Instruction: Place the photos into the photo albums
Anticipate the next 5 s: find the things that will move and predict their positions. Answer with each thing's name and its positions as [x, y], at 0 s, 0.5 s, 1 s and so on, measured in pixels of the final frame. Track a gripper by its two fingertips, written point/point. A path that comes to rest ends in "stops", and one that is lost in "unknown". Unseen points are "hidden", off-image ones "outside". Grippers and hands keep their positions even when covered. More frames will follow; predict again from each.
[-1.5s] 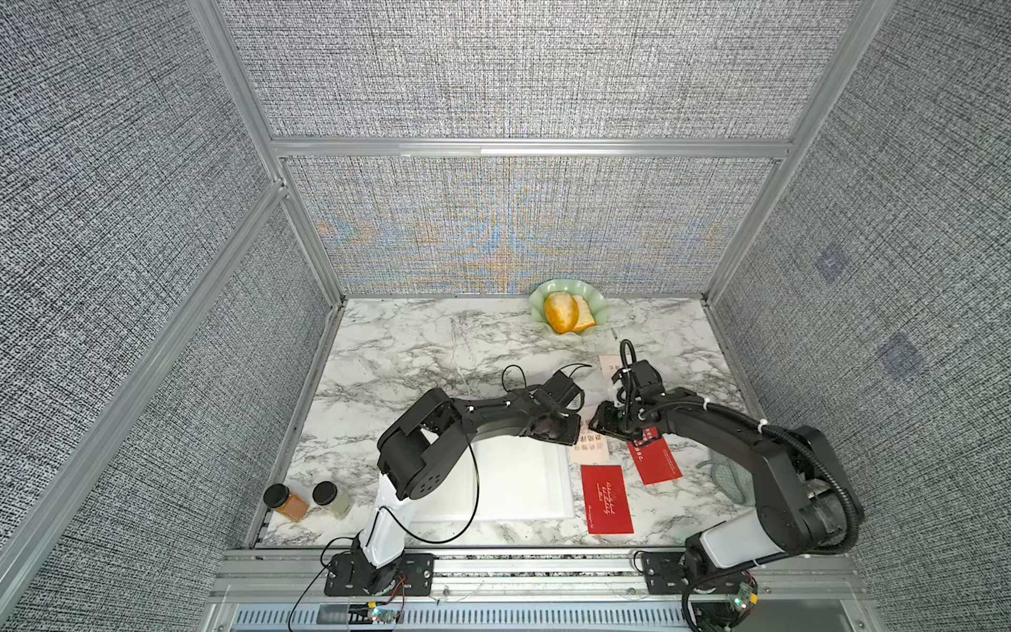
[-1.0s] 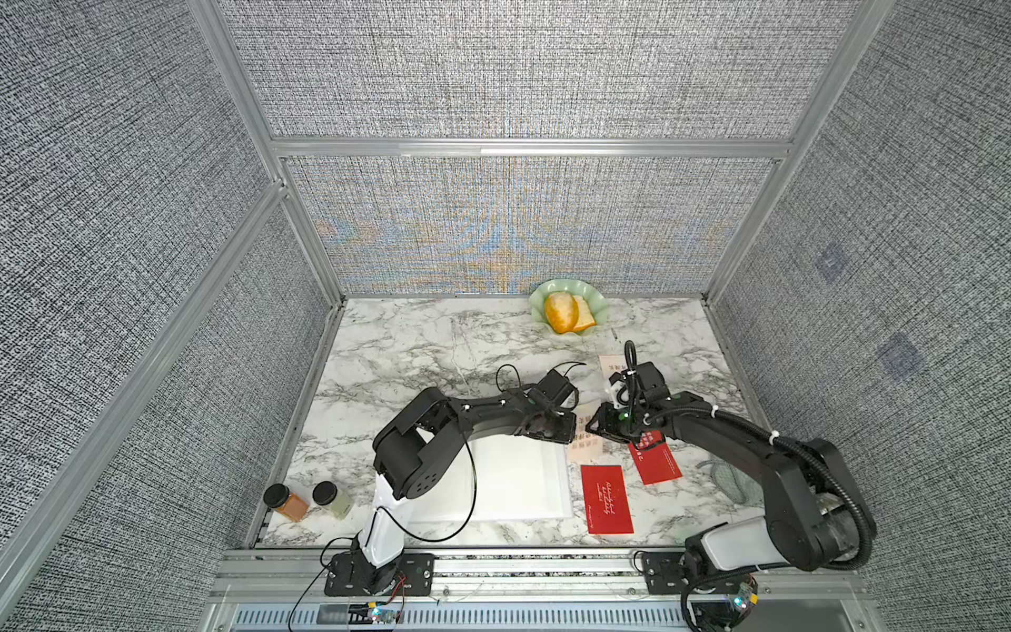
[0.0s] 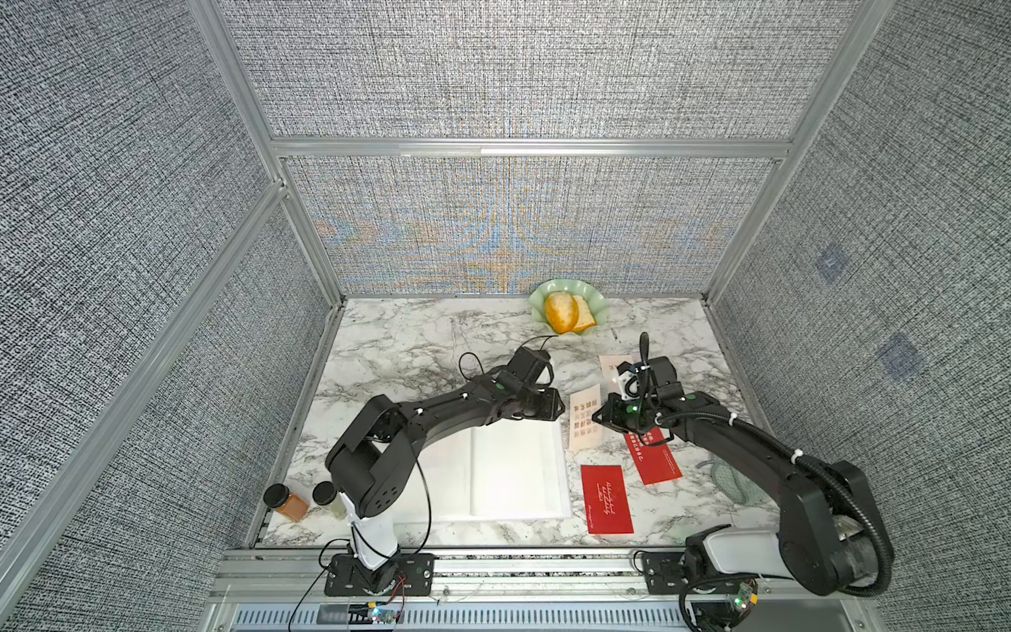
pale pink card with red characters: [586, 419] [563, 416] [540, 414] [526, 416] [525, 424] [526, 428] [518, 423] [491, 411] [478, 415] stops
robot's left gripper: [552, 408]/[564, 408] [511, 403]/[520, 402] [509, 407]/[516, 406] [499, 403]/[507, 402] [508, 408]/[514, 408] [515, 408]/[515, 408] [506, 404]/[506, 404] [474, 397]/[474, 397] [457, 405]/[457, 405] stops
robot's right gripper: [593, 418]/[593, 418] [568, 415]/[568, 415] [539, 419]/[540, 419] [541, 416]/[541, 416] [533, 427]/[533, 427] [534, 427]/[534, 427] [538, 422]/[542, 423] [534, 424]/[541, 428] [505, 422]/[511, 428] [501, 419]/[506, 426] [490, 418]/[493, 422]

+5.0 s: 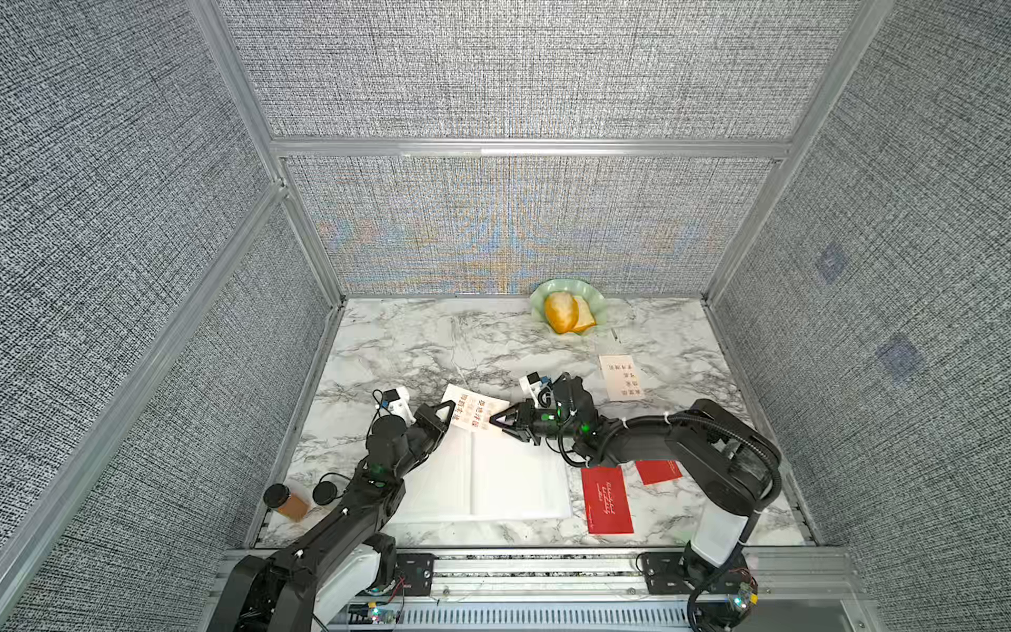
pale pink card with red characters: [474, 411] [482, 409] [490, 408] [493, 417] [495, 424] [493, 426] [492, 428] [482, 431] [472, 434] [461, 437] [457, 438]
robot's left gripper: [453, 403]/[453, 403] [451, 405]/[453, 400] [429, 425]/[434, 419] [432, 432]/[436, 429] [425, 443]/[429, 439] [420, 445]/[424, 441] [417, 445]/[421, 441] stops
robot's right gripper: [490, 419]/[492, 422] [490, 415]/[491, 416] [505, 410]/[506, 410] [508, 416]/[508, 416] [507, 423]/[507, 423] [505, 423]/[506, 423] [503, 423]/[503, 423] [502, 430]/[503, 430] [491, 434]/[491, 434] [474, 435]/[480, 436] [480, 436]/[487, 438]

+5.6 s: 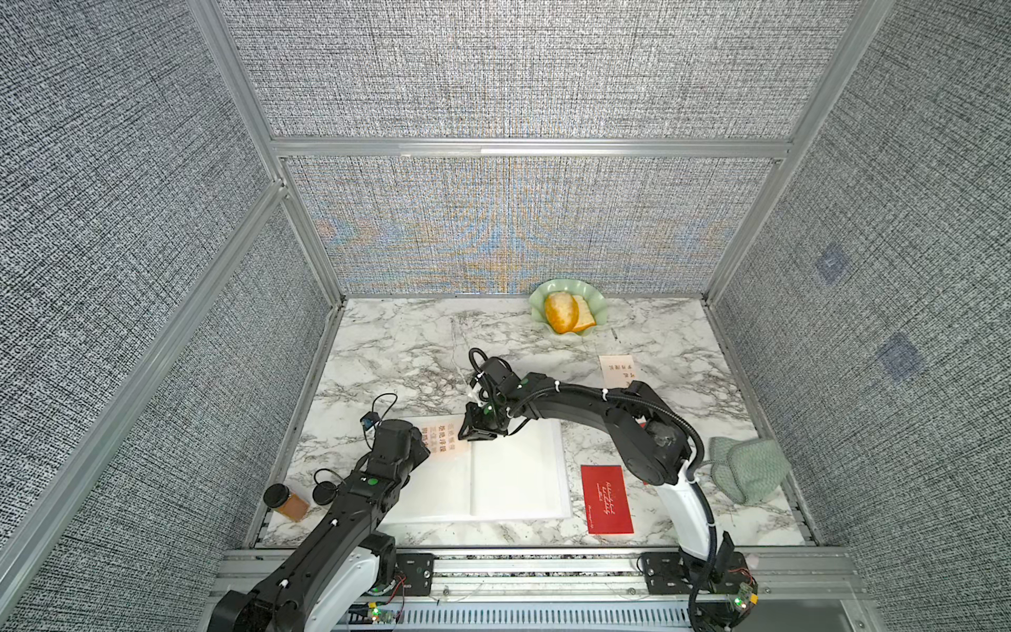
robot's left gripper: [411, 445]/[415, 441] [412, 445]/[417, 441] [432, 430]/[437, 426] [493, 417]/[498, 416] [558, 442]/[562, 443] [588, 472]/[591, 474] [590, 479]/[593, 481] [584, 486]/[586, 488] stops
robot's right gripper: [459, 436]/[466, 437] [459, 442]/[465, 444] [477, 436]/[483, 437] [540, 443]/[547, 444] [589, 479]/[603, 483] [616, 506]/[635, 512] [619, 514]/[638, 520] [618, 516]/[638, 521] [617, 515]/[637, 520] [607, 514]/[627, 519] [606, 504]/[624, 510]

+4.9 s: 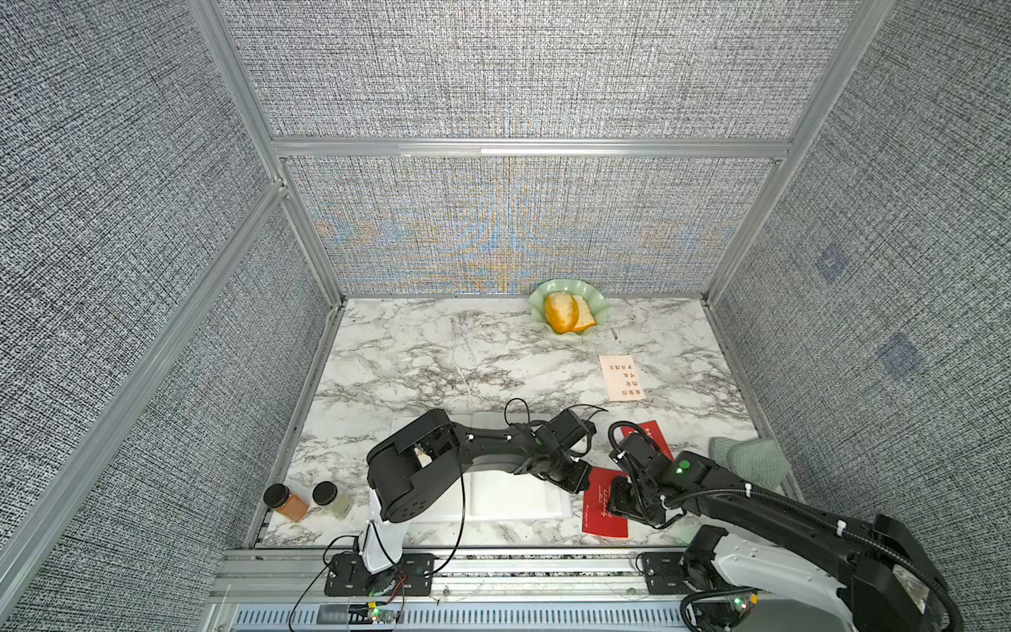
red card with script lettering: [607, 502] [602, 493] [594, 488] [593, 462] [569, 438] [536, 438] [529, 446] [528, 444] [518, 437] [484, 421] [471, 416]
robot's left gripper: [585, 486]/[588, 488] [580, 484]/[583, 485] [576, 481]/[578, 481] [571, 452]/[574, 452] [521, 421]/[531, 422] [501, 426]/[512, 425] [510, 423]/[518, 422] [516, 421]/[518, 421] [506, 412]/[506, 412] [463, 405]/[463, 405] [448, 405]/[448, 405]
robot's right gripper: [606, 507]/[625, 513] [597, 486]/[613, 493] [600, 483]/[601, 483] [598, 463]/[598, 463] [572, 431]/[572, 431] [538, 428]/[538, 428] [530, 436]/[530, 436] [530, 435]/[530, 436] [534, 426]/[538, 429] [529, 425]/[535, 429] [495, 419]/[501, 425]

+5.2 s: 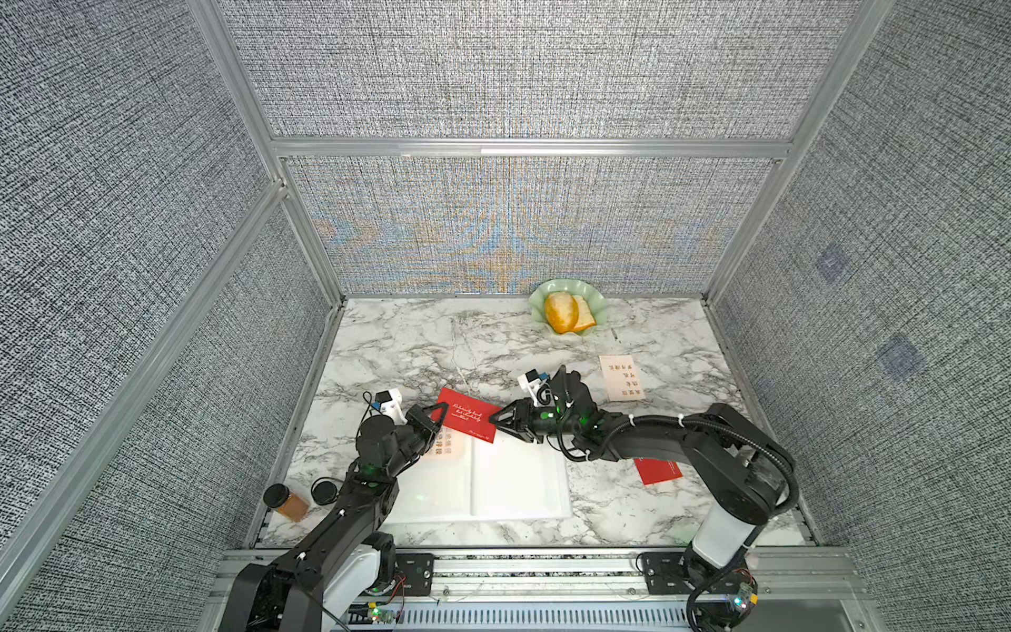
red card with script lettering: [466, 414] [461, 411] [463, 411] [465, 412] [482, 422] [496, 452] [496, 464] [494, 468] [491, 469] stops
robot's left gripper: [446, 405]/[446, 405] [440, 404]/[440, 404] [440, 404]/[440, 404] [438, 410]/[440, 405] [421, 429]/[426, 422] [422, 456]/[427, 450] [418, 465]/[422, 460] stops
robot's right gripper: [490, 418]/[496, 424] [490, 420]/[496, 426] [479, 413]/[481, 415] [481, 411]/[481, 411] [498, 422]/[498, 423] [509, 450]/[509, 450] [509, 463]/[509, 463] [504, 466]/[505, 466] [502, 466]/[502, 466] stops

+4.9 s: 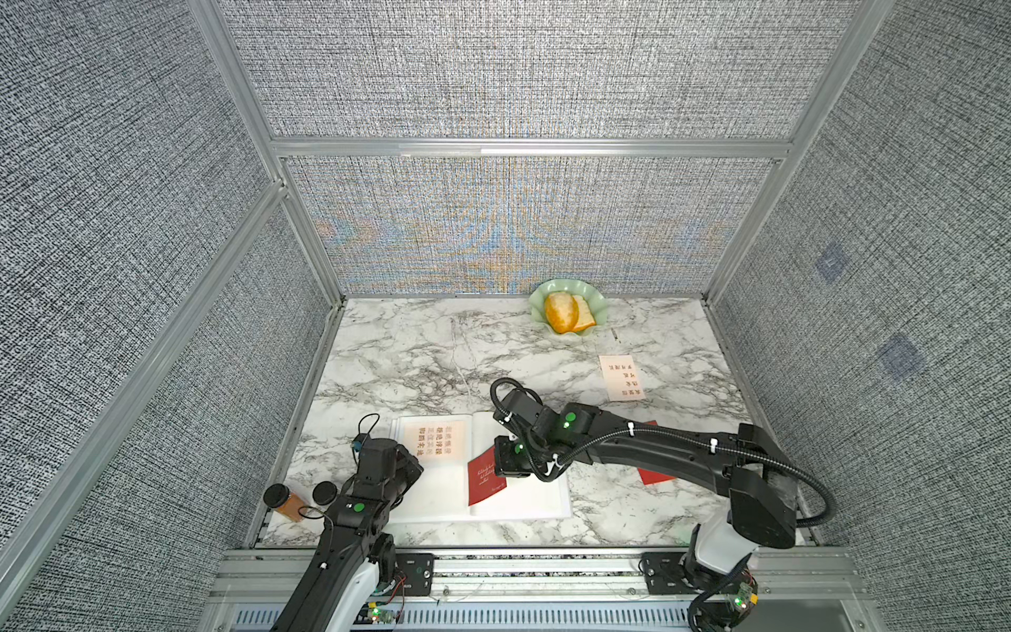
red card with script lettering: [488, 474] [488, 479] [485, 483] [466, 487] [468, 487] [465, 488] [445, 489] [428, 490] stops
robot's left gripper: [411, 464]/[415, 459] [411, 462]/[415, 457] [410, 457]/[415, 452] [410, 453]/[415, 449] [410, 455]/[415, 450] [410, 455]/[415, 450] [410, 453]/[415, 448] [411, 453]/[416, 448] [418, 442]/[423, 438] [473, 427]/[479, 425] [505, 439]/[511, 438]
robot's right gripper: [496, 469]/[497, 469] [500, 472]/[500, 472] [502, 478]/[503, 478] [485, 481]/[485, 481] [487, 483]/[496, 483] [489, 490]/[498, 489] [466, 493]/[474, 492] [452, 497]/[461, 496] [481, 486]/[489, 485] [519, 457]/[530, 458] [529, 453]/[542, 455]

